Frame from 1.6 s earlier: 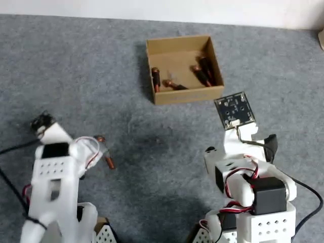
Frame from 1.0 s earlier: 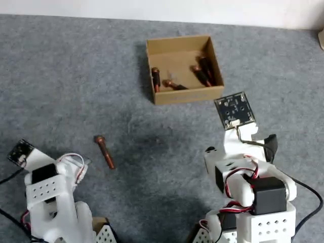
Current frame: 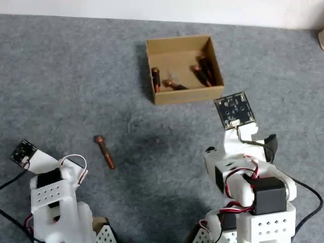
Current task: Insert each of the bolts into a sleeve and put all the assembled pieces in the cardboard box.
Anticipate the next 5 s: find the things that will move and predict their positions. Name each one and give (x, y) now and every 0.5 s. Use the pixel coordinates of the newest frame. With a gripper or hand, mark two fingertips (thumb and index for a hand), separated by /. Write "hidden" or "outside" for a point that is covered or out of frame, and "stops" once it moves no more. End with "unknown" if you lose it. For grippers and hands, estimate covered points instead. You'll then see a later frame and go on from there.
copper bolt: (105, 151) (105, 151) (105, 151) hidden hidden hidden (108, 149) hidden (160, 87) (189, 130) (183, 129)
black sleeve: hidden hidden hidden hidden hidden hidden hidden hidden hidden (130, 132) (161, 141)
left gripper: (64, 184)/(72, 182) (42, 180)/(50, 177) (23, 178)/(31, 174) (16, 184)/(24, 180) (9, 190)/(17, 186) (4, 195)/(11, 190) (5, 190)/(12, 186) (11, 157)/(20, 154) (108, 103)/(119, 107) (132, 124)/(140, 133) (163, 133)/(170, 145)
right gripper: (211, 148)/(274, 136) (179, 150)/(230, 131) (150, 151)/(190, 127) (130, 151)/(163, 131) (110, 150)/(136, 135) (96, 149)/(113, 139) (101, 142)/(110, 138) (110, 124)/(119, 118) (153, 91)/(169, 83) (185, 124)/(203, 122) (179, 122)/(197, 122)

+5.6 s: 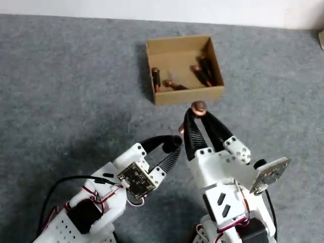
copper bolt: (191, 117) (187, 118) (178, 124) (178, 123) (170, 129) (165, 140) (144, 121) (155, 32) hidden hidden hidden
black sleeve: (172, 144) (171, 145) (167, 143) (164, 139) (163, 138) (164, 140) (144, 122) (154, 33) hidden hidden hidden
left gripper: (175, 137)/(182, 146) (174, 138)/(180, 148) (169, 136)/(175, 147) (166, 132)/(173, 144) (164, 130)/(171, 143) (164, 132)/(171, 144) (143, 112)/(156, 119) (150, 30)/(161, 38) (144, 46)/(154, 49) (143, 53)/(153, 55) (145, 52)/(154, 55)
right gripper: (189, 109)/(205, 111) (185, 111)/(200, 112) (176, 115)/(191, 116) (175, 116)/(191, 117) (168, 120)/(185, 120) (164, 122)/(213, 106) (205, 109)/(260, 111) (199, 123)/(244, 126) (201, 120)/(247, 124) stops
human hand: outside outside outside outside outside outside outside outside (138, 240)/(125, 229) (164, 234)/(145, 222) (162, 231)/(145, 220)

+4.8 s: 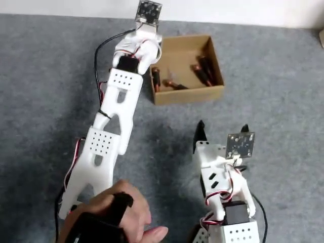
copper bolt: hidden hidden hidden hidden hidden hidden (157, 59) (163, 66) (167, 71) stops
black sleeve: hidden hidden hidden hidden hidden hidden (161, 59) (165, 64) stops
left gripper: (144, 51)/(154, 54) (146, 53)/(154, 57) (147, 56)/(155, 60) (151, 57)/(155, 64) (155, 56)/(157, 65) (156, 55)/(157, 65) (134, 49)/(143, 62) (105, 48)/(125, 58) (81, 37)/(112, 44) (63, 64)/(79, 110) (89, 119)/(104, 143)
human hand: (167, 230)/(149, 221) (155, 232)/(139, 219) (143, 234)/(128, 218) (130, 237)/(115, 224) (126, 238)/(110, 227) (123, 235)/(109, 227) (79, 238)/(85, 225) outside outside outside outside

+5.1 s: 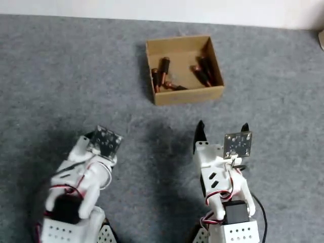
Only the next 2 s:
left gripper: (97, 131)/(112, 148) (97, 156)/(111, 165) (96, 169)/(108, 175) stops
right gripper: (201, 120)/(247, 123) (198, 143)/(242, 145) (219, 170)/(262, 176) (222, 170)/(265, 177) (222, 170)/(265, 177)

